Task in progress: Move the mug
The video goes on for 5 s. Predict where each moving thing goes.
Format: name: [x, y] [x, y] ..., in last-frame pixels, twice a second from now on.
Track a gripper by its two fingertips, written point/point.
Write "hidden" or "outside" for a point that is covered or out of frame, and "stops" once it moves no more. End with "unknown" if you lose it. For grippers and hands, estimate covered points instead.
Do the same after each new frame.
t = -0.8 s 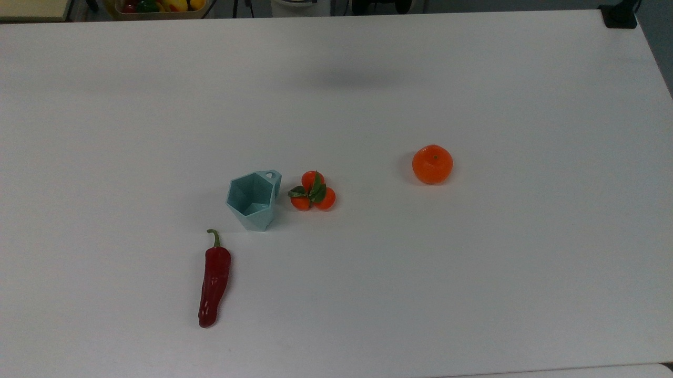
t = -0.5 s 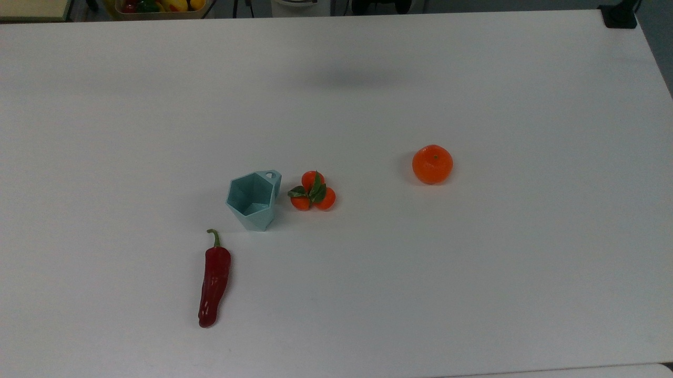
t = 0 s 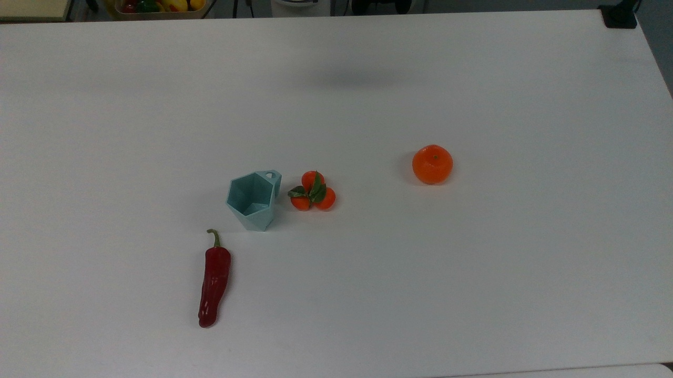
teal hexagonal mug: [253, 200] [253, 200] [253, 200] [253, 200] [253, 200] [253, 200] [249, 203] [246, 206] [244, 209] [240, 200] [239, 154]
gripper: [252, 2]/outside [253, 3]/[312, 3] [266, 45]/[322, 55] [267, 116]/[317, 132] [253, 164]/[298, 183] [253, 175]/[292, 192] [254, 181]/[275, 191] [254, 181]/[272, 190] [256, 183]/[267, 188] [253, 179]/[264, 184] [248, 130]/[261, 135]

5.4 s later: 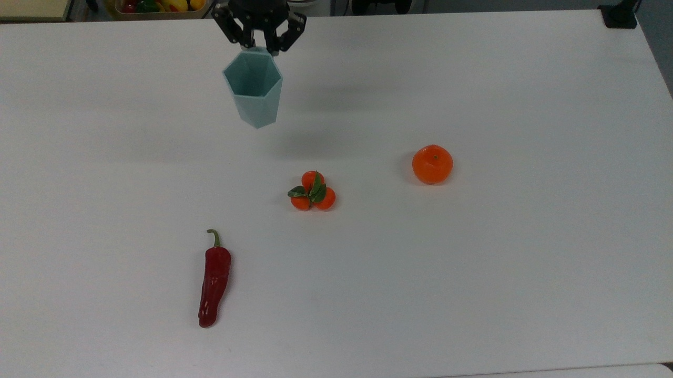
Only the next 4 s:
teal hexagonal mug: [254, 86] [262, 60] [270, 70] [268, 83] [268, 91] [268, 97] stops
gripper: [255, 62]/[268, 65] [257, 36]/[269, 36] [263, 47]/[275, 47] [263, 63]/[274, 63] [260, 74]/[271, 74] [252, 75]/[280, 74] [242, 62]/[285, 63] outside outside

